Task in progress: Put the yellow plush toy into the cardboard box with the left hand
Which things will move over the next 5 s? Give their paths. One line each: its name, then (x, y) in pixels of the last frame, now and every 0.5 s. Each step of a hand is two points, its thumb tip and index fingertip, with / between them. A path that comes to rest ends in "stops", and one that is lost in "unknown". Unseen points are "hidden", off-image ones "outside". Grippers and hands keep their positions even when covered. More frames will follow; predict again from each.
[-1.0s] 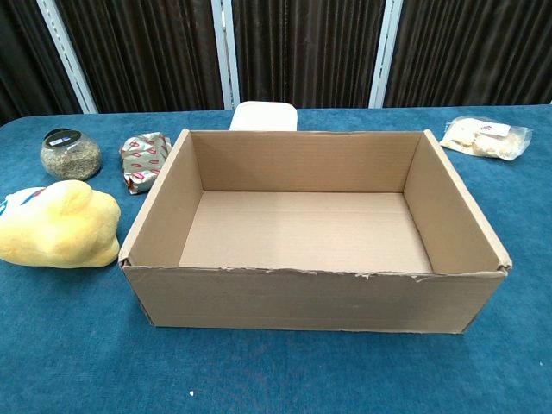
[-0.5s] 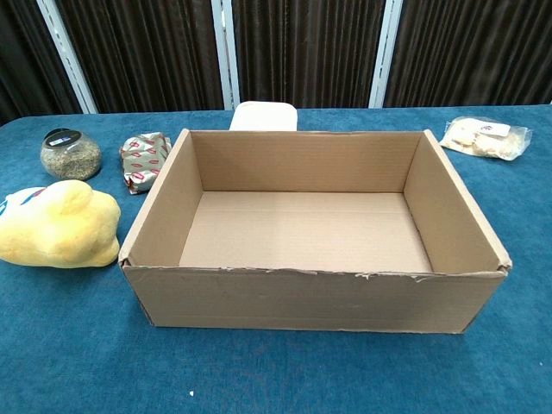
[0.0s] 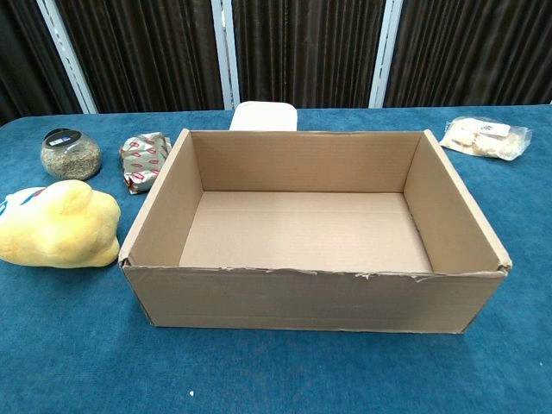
yellow plush toy: (55, 225) (55, 225) (57, 224) (57, 223) (57, 223) (63, 226) (58, 210) (25, 124) (102, 82) (213, 137) (233, 168)
five-fingered robot hand: outside outside (45, 204)/(68, 131) (39, 224)/(66, 133) (19, 238)/(50, 142) (68, 246)/(92, 168) (67, 219)/(84, 170) (19, 134)/(37, 76) (103, 90)/(122, 25) (221, 144)/(241, 90) (239, 174)/(260, 114)

